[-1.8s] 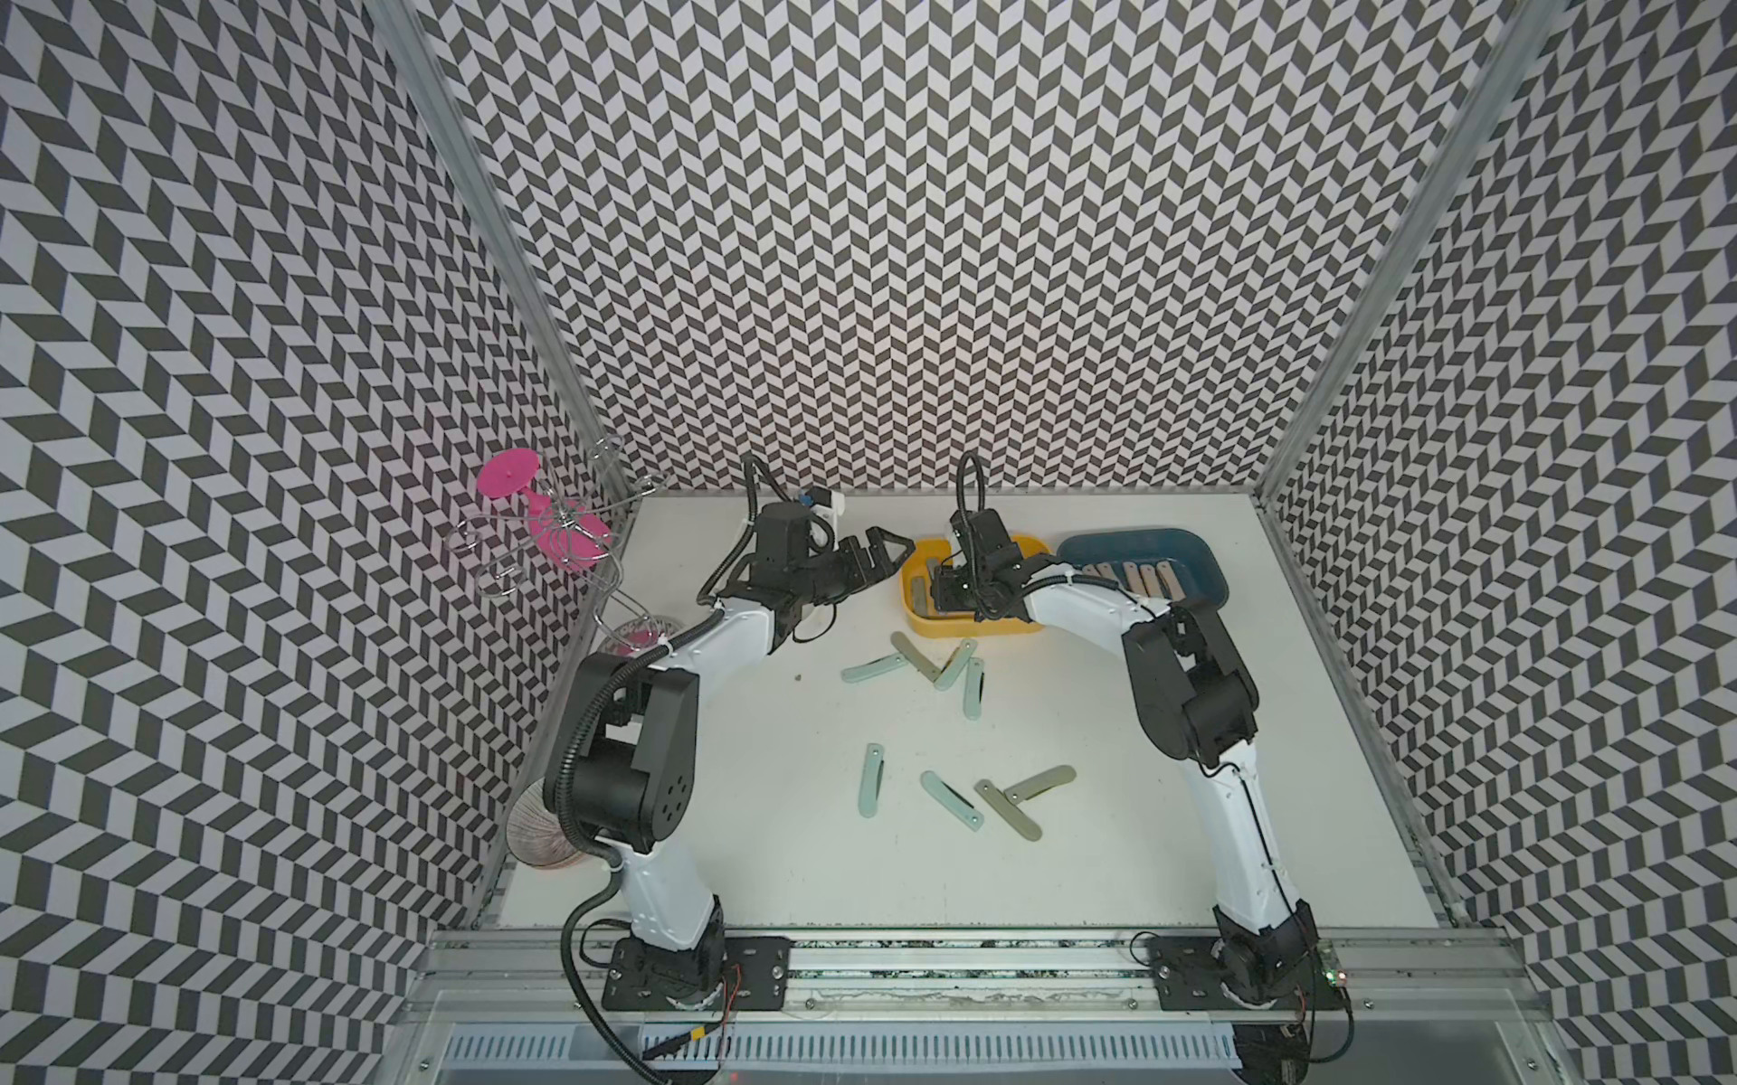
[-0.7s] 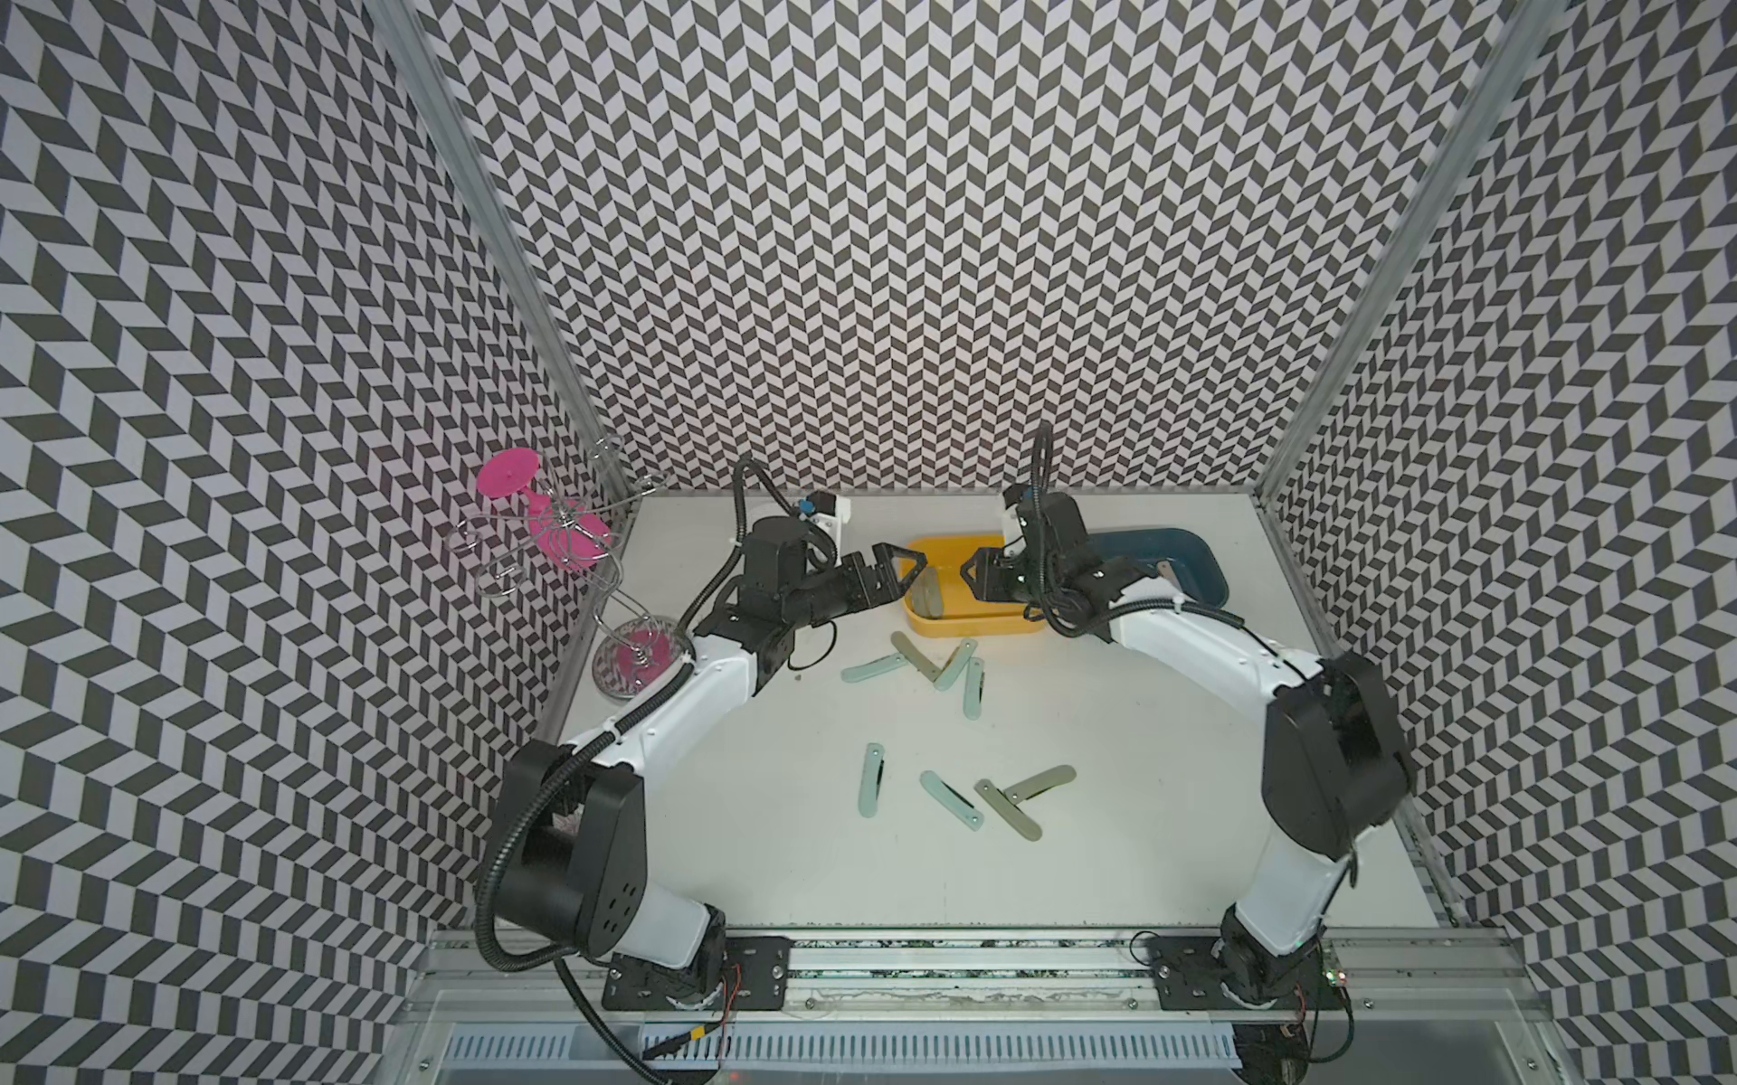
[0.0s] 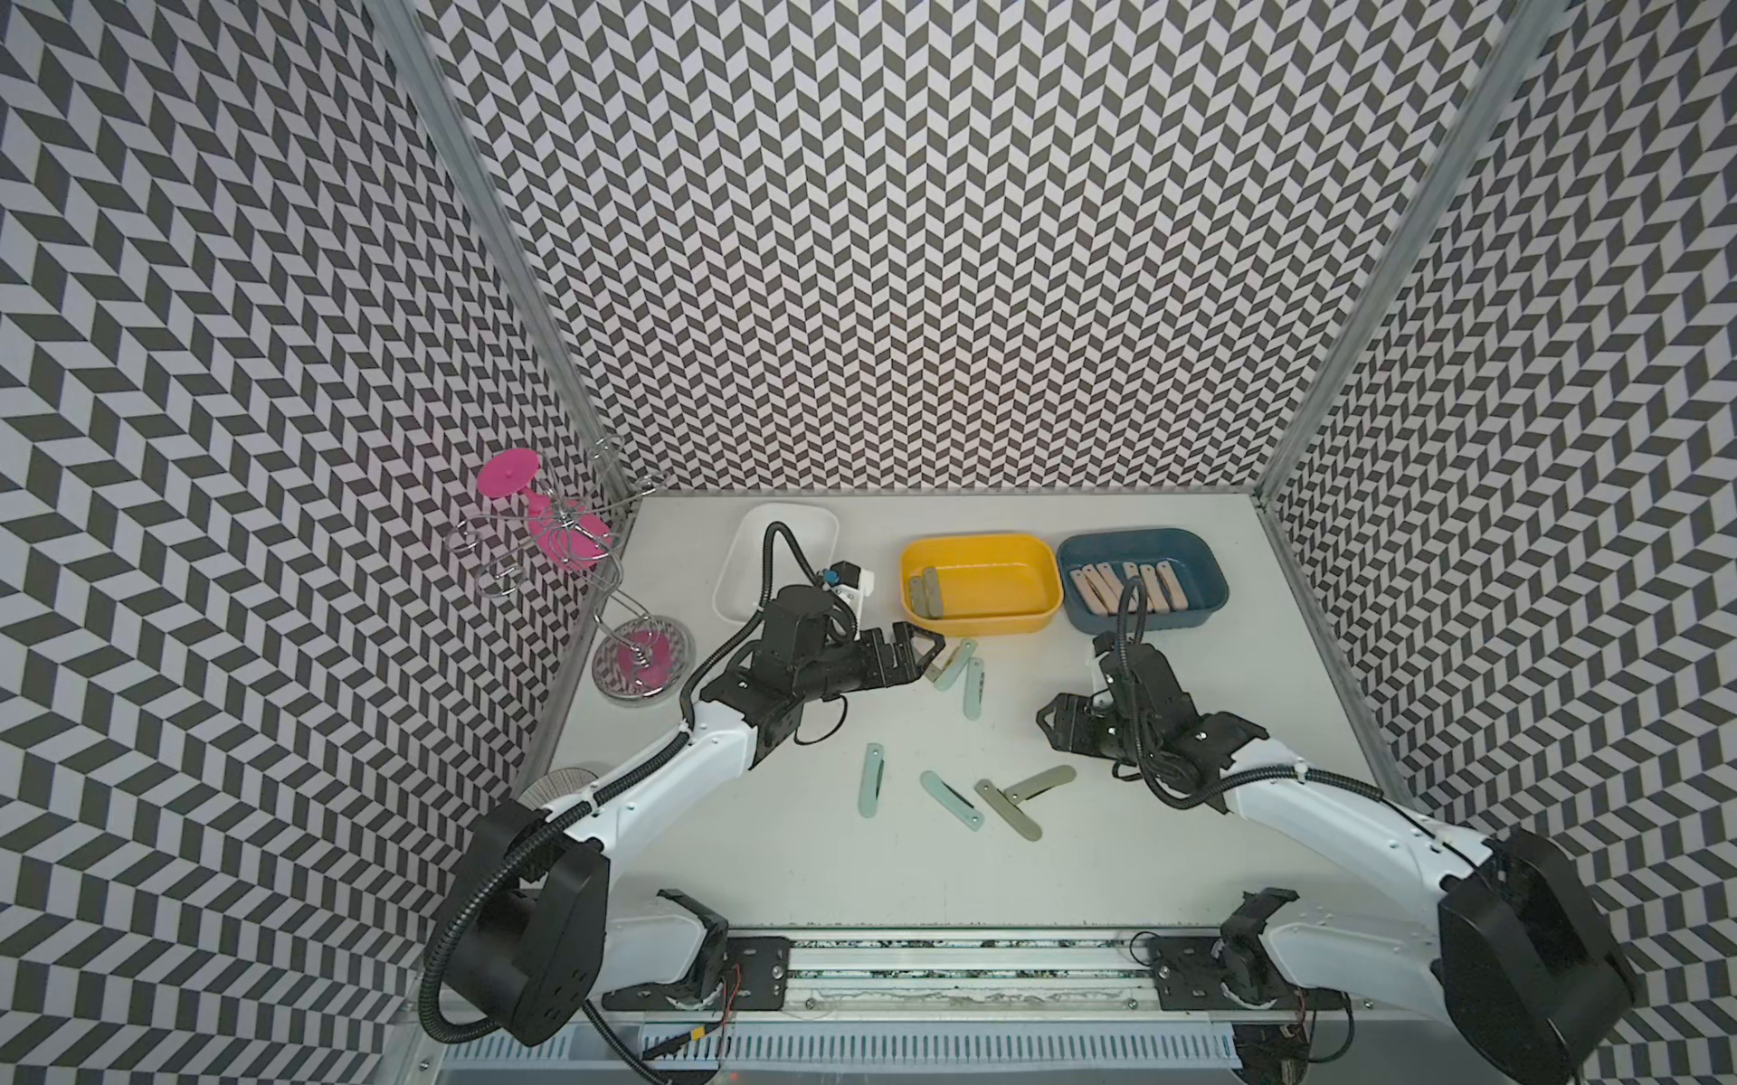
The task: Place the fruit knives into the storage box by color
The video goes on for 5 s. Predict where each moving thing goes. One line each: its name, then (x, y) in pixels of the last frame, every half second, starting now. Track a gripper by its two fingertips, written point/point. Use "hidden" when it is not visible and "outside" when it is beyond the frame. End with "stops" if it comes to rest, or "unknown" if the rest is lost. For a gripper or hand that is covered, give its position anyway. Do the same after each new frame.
robot's right gripper: (1036, 718)/(1069, 723) (1029, 780)/(1063, 784) (1016, 789)/(1049, 795) (992, 763)/(1024, 769) (991, 746)/(1024, 747) (991, 747)/(1025, 741) (1007, 736)/(1028, 732) (1027, 724)/(1045, 721) (1022, 738)/(1060, 733) (1013, 768)/(1042, 764) (1007, 747)/(1021, 744)

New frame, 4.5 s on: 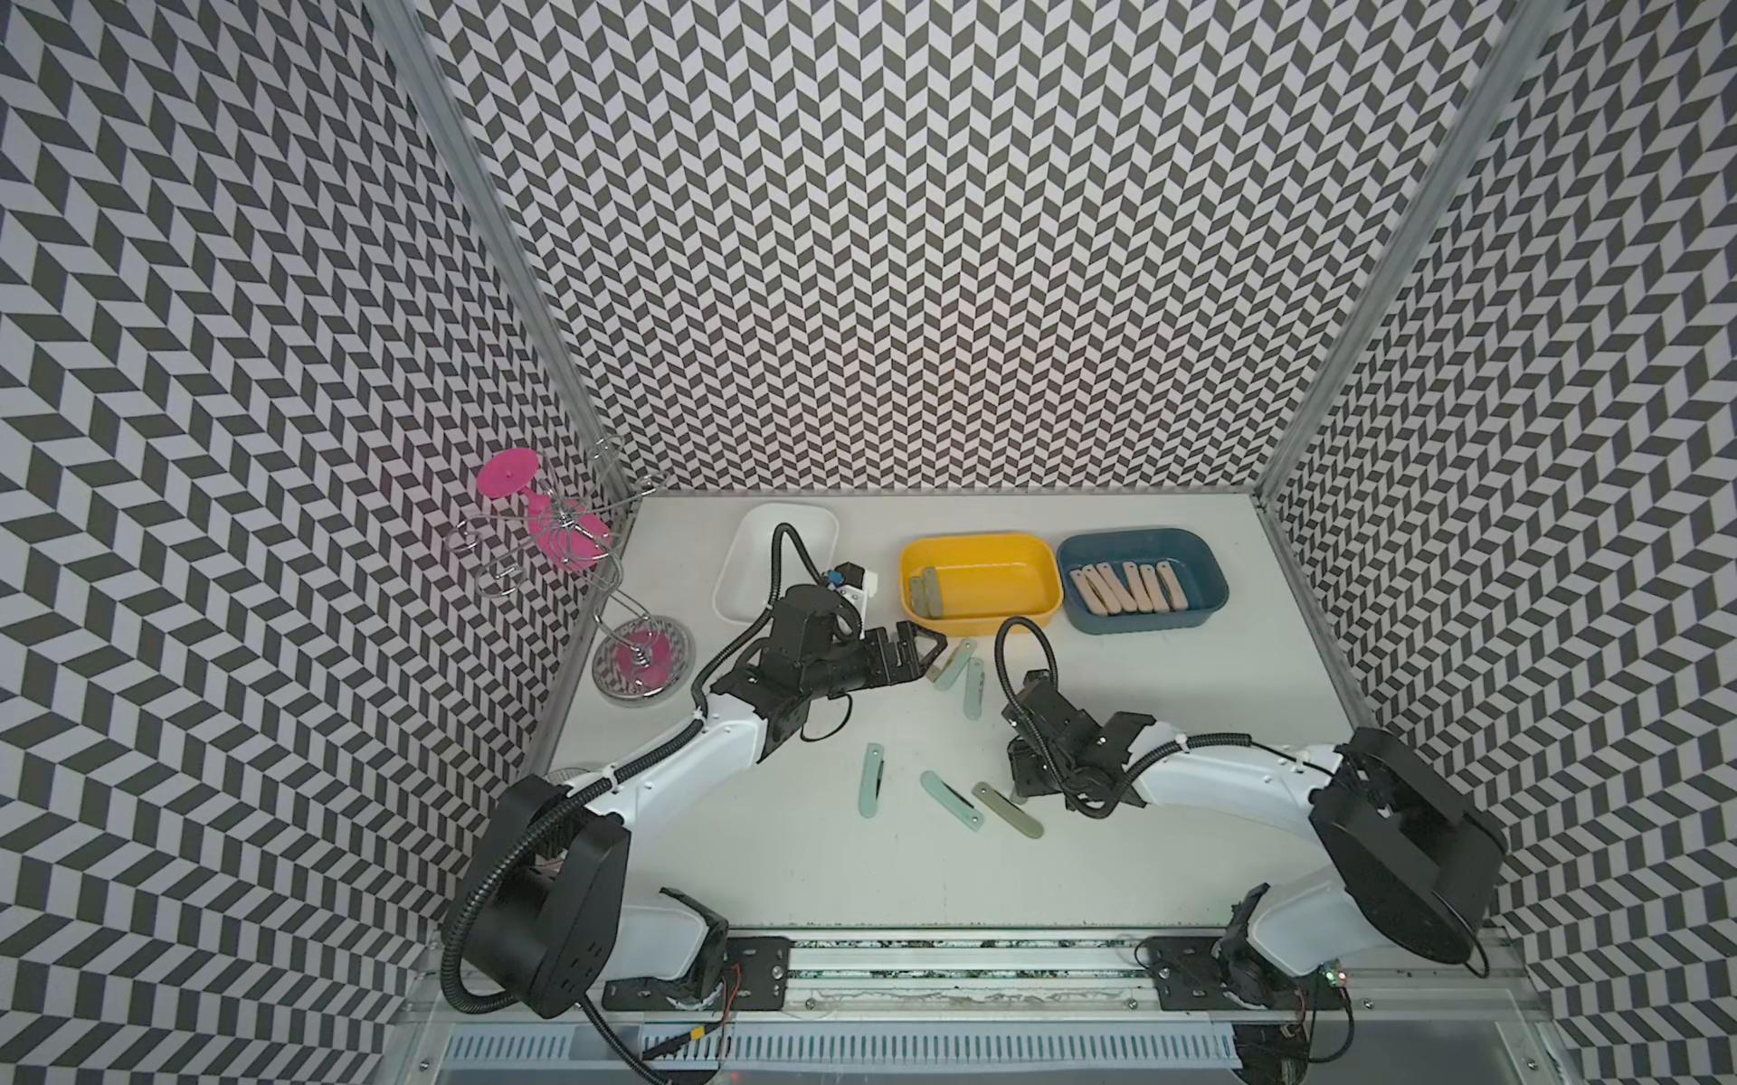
olive green folding knife: (1026, 773) (1023, 770) (1023, 770) (1023, 747) (1013, 637) (978, 574) (956, 584) (939, 591) stops
robot's left gripper: (899, 651)/(945, 641) (899, 650)/(945, 641) (899, 650)/(945, 640) (895, 644)/(940, 633) (887, 597)/(930, 583) (885, 576)/(928, 560) stops
robot's right gripper: (1013, 768)/(1042, 764) (1007, 747)/(1021, 744) (1009, 746)/(1023, 743) (1011, 732)/(1021, 730) (1004, 592)/(1014, 592) (968, 548)/(976, 548) (949, 548)/(956, 549) (941, 561)/(957, 563) (921, 562)/(954, 560) (920, 585)/(955, 578) (932, 580)/(966, 574)

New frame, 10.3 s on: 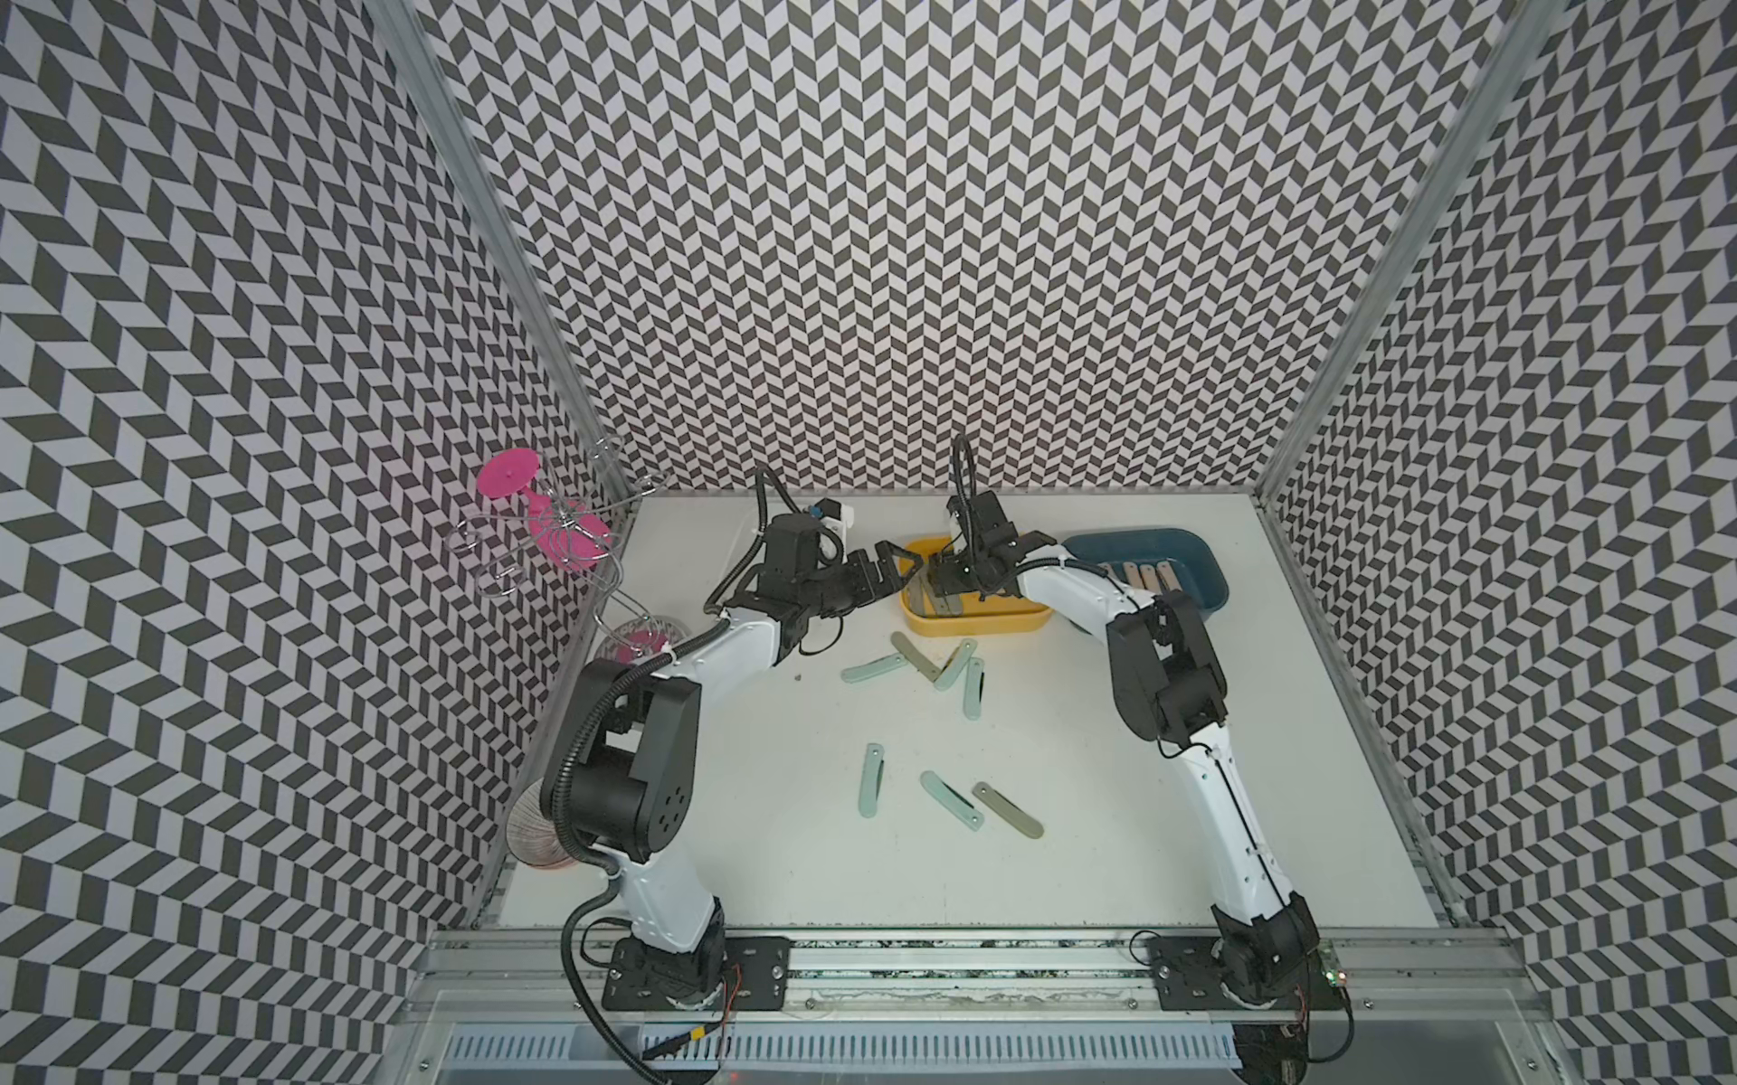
olive green folding knife: (1007, 808) (1007, 808) (1007, 808) (1007, 808) (1007, 808) (1012, 795) (1019, 778) (1023, 749) (1023, 671) (1029, 656) (1029, 656)
robot's left gripper: (882, 580)/(922, 561) (884, 583)/(925, 564) (871, 603)/(917, 589) (865, 626)/(911, 616) (868, 629)/(913, 619) (867, 630)/(912, 620) (867, 631)/(912, 620) (868, 633)/(913, 622) (873, 631)/(918, 619) (878, 622)/(922, 610) (883, 618)/(926, 607)
robot's right gripper: (933, 574)/(968, 567) (931, 563)/(966, 557) (967, 598)/(1004, 590) (1001, 794)/(1039, 773) (1005, 821)/(1041, 798) (1003, 787)/(1020, 777) (1004, 759)/(1015, 754) (1009, 734)/(1019, 730) (995, 617)/(1004, 617) (1002, 639)/(1033, 638) (1006, 667)/(1045, 673)

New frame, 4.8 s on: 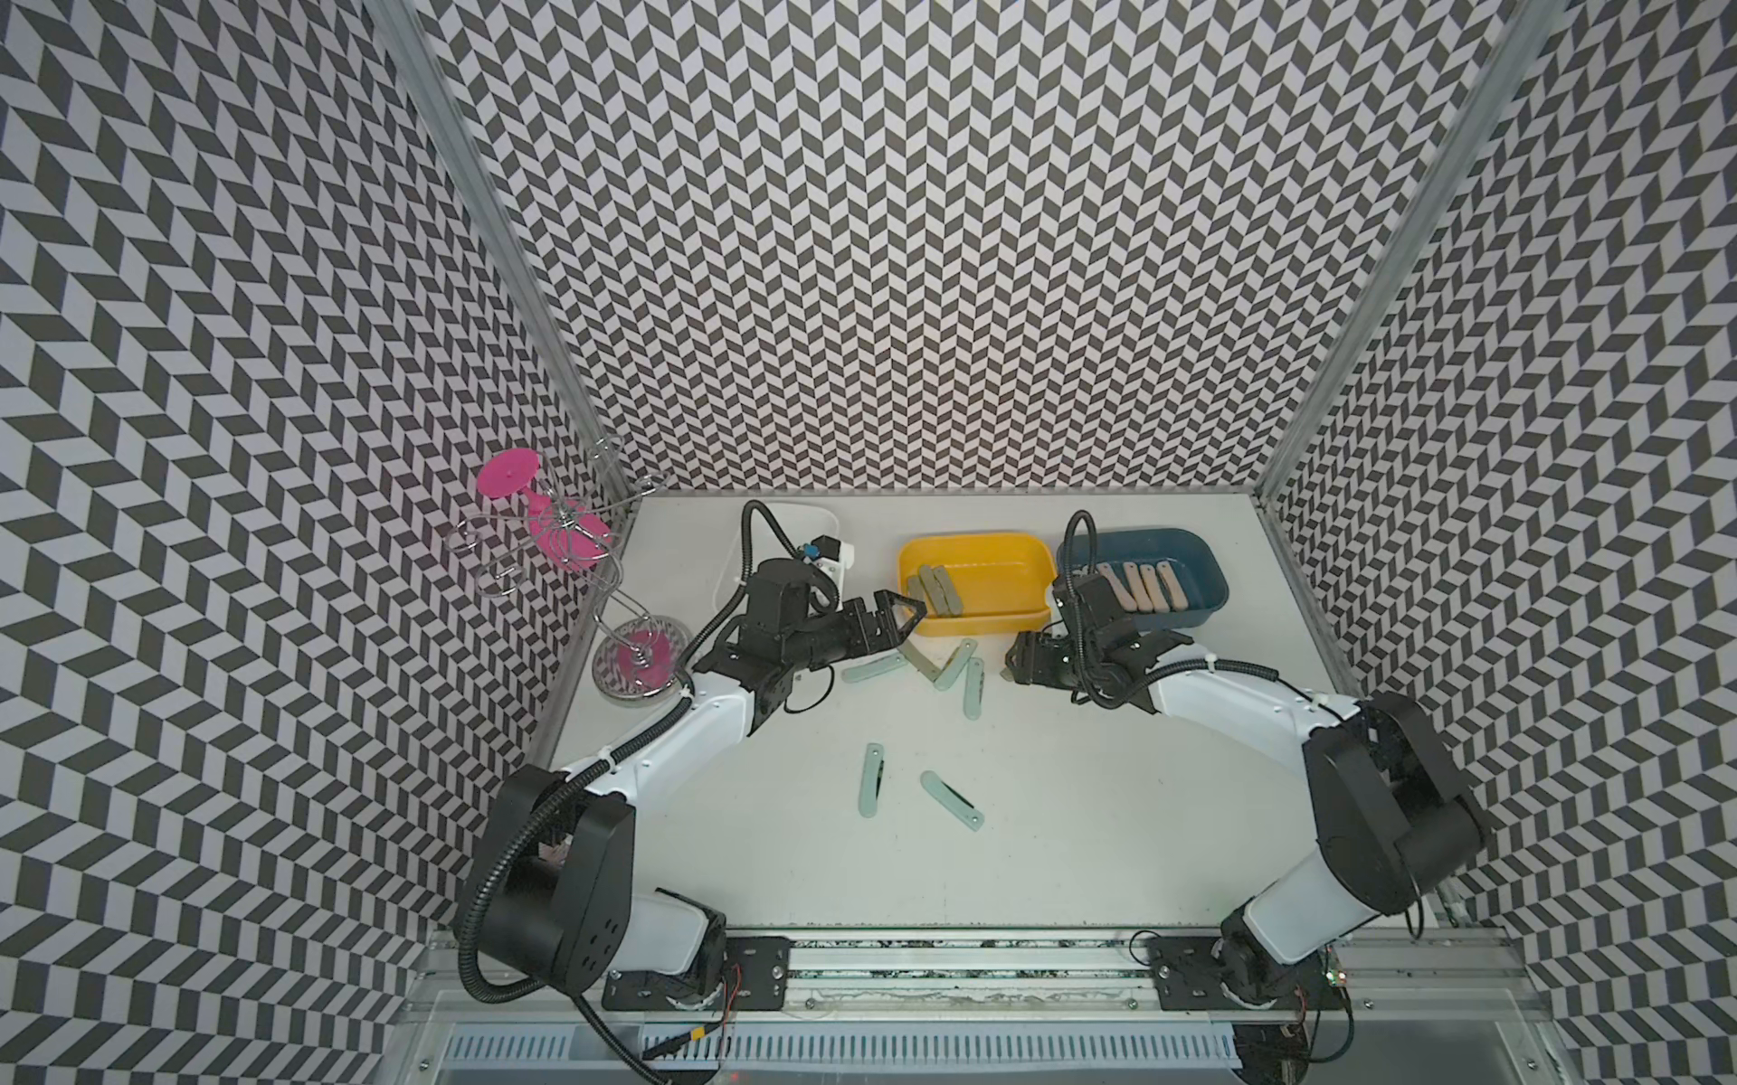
olive green folding knife: (1029, 656) (1029, 656) (1025, 658) (1023, 662) (1029, 670) (1029, 670) (1032, 675) (1043, 691) (1031, 665) (994, 603) (976, 574)
robot's left gripper: (882, 621)/(925, 609) (885, 618)/(927, 605) (886, 616)/(927, 604) (885, 618)/(927, 605) (885, 621)/(926, 608) (885, 621)/(926, 608) (885, 621)/(926, 608) (884, 621)/(926, 607) (886, 622)/(927, 607) (895, 588)/(936, 572) (884, 576)/(925, 559)
robot's right gripper: (1005, 659)/(1043, 663) (1002, 651)/(1044, 658) (1006, 647)/(1043, 652) (1017, 659)/(1034, 659) (1015, 677)/(1044, 677) (1012, 655)/(1040, 655) (1023, 652)/(1034, 652) (1033, 681)/(1044, 681) (1021, 642)/(1032, 642) (979, 547)/(989, 547) (963, 550)/(972, 551)

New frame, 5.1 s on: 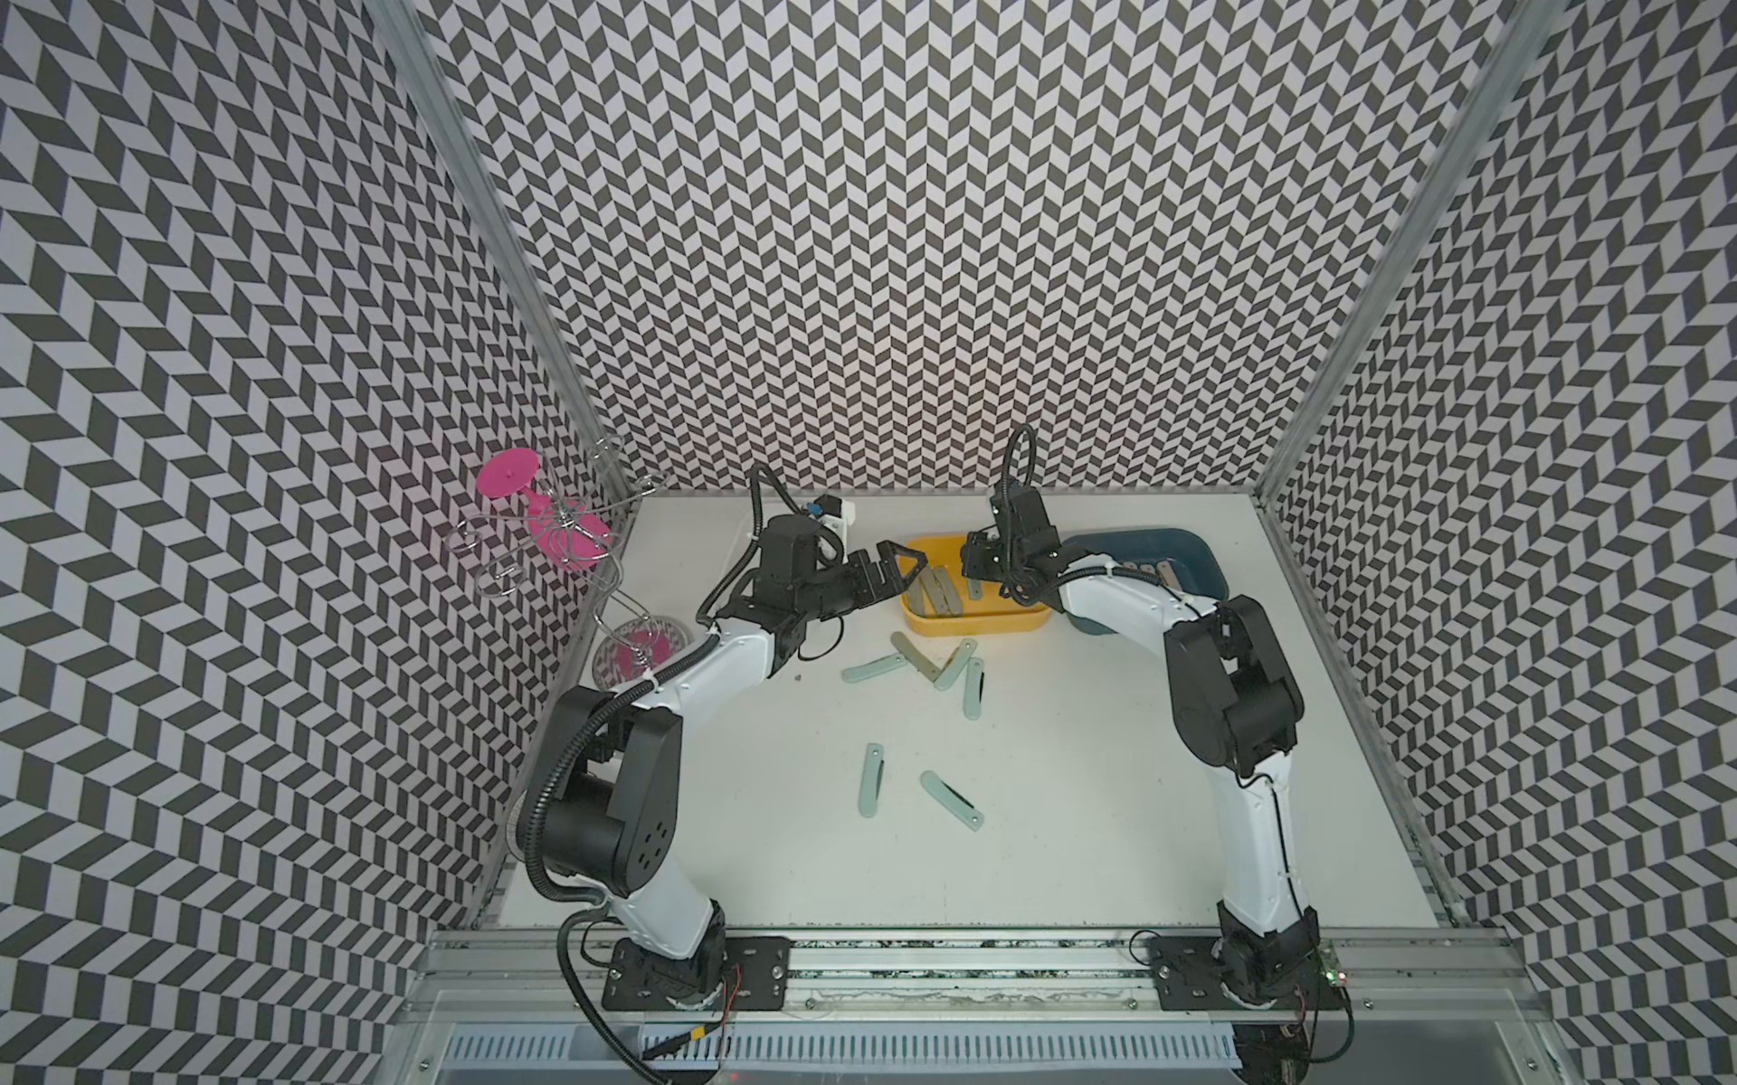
olive green folding knife: (917, 656) (917, 656) (917, 656) (917, 656) (917, 656) (917, 656) (917, 656) (917, 681) (923, 697) (923, 678) (951, 609)
robot's left gripper: (885, 576)/(925, 559) (886, 577)/(927, 559) (882, 577)/(922, 560) (852, 607)/(892, 590) (842, 626)/(883, 608) (839, 625)/(879, 606) (839, 625)/(878, 606) (839, 624)/(878, 605) (839, 624)/(878, 604) (840, 627)/(879, 607) (842, 606)/(881, 586)
robot's right gripper: (964, 550)/(973, 551) (963, 575)/(973, 575) (951, 566)/(974, 566) (937, 626)/(961, 622) (908, 657)/(933, 646) (910, 662)/(933, 650) (905, 657)/(915, 651) (907, 687)/(915, 683) (911, 702)/(919, 698) (910, 683)/(918, 679) (932, 605)/(940, 602)

